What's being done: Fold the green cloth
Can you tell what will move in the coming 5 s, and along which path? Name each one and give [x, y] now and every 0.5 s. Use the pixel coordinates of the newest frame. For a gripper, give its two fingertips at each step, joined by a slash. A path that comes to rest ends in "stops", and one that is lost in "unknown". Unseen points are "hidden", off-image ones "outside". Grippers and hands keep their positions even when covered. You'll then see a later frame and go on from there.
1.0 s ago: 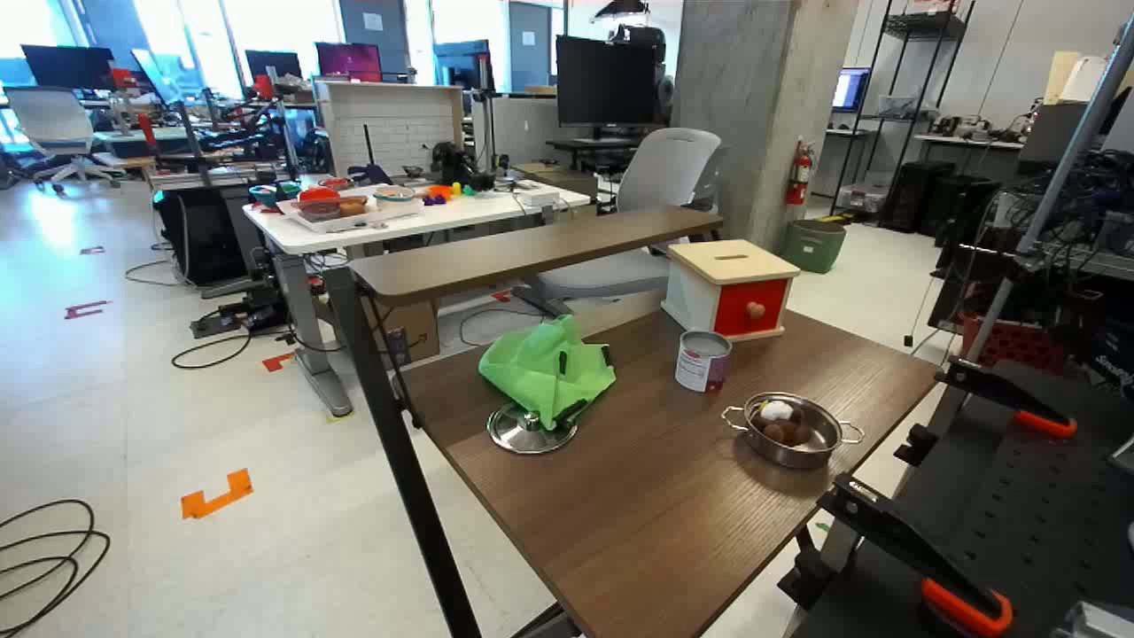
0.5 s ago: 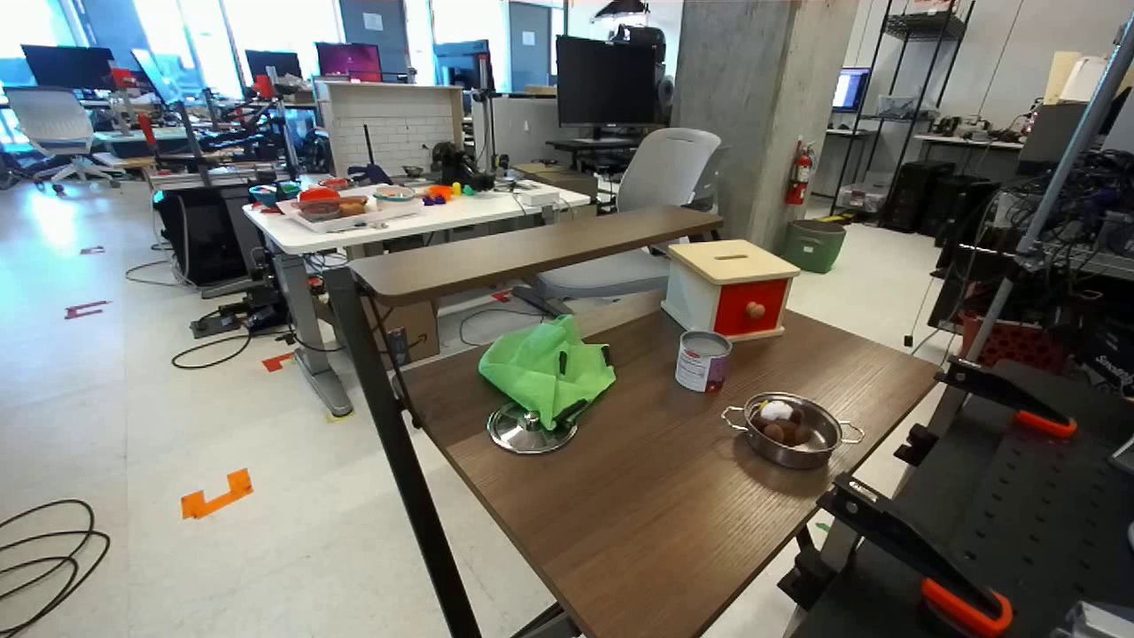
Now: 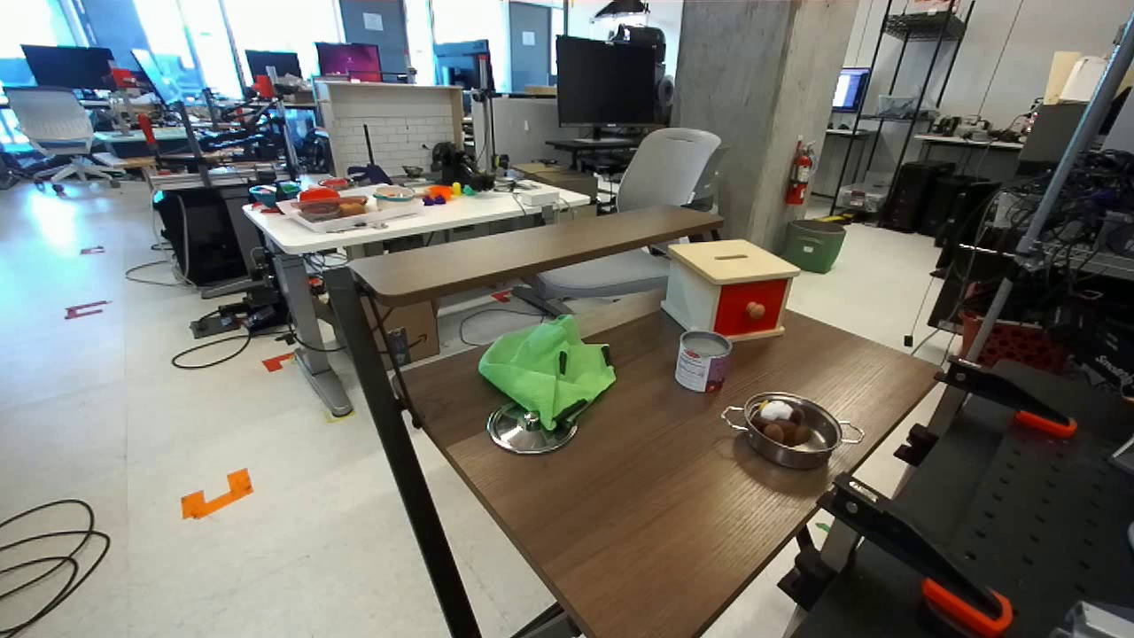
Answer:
gripper: outside outside [758, 161]/[753, 172] [736, 228]/[724, 250] [734, 226]/[722, 248] [755, 258]/[755, 282] [713, 326]/[731, 367] [635, 336]/[646, 382] [616, 315]/[618, 357] [610, 353]/[610, 398] [590, 372]/[582, 418]

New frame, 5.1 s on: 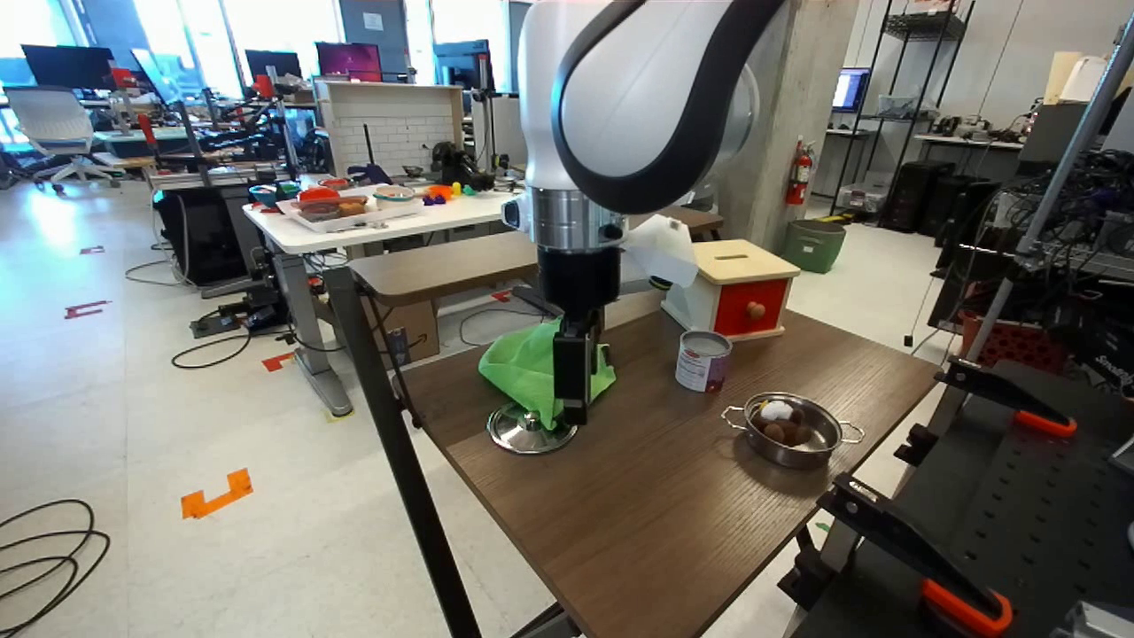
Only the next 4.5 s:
green cloth: [546, 369] [546, 369] [546, 369] [545, 373] [544, 381] [541, 394] [571, 383] [596, 404] [581, 425] [571, 431]
gripper: [587, 373]/[577, 419] [566, 380]/[549, 425] [556, 398]/[547, 417] [552, 404]/[552, 405] [549, 413]/[548, 415] [568, 385]/[567, 387] [621, 333]/[621, 334] [673, 365]/[673, 366] [664, 413]/[664, 414] [649, 417]/[643, 425]

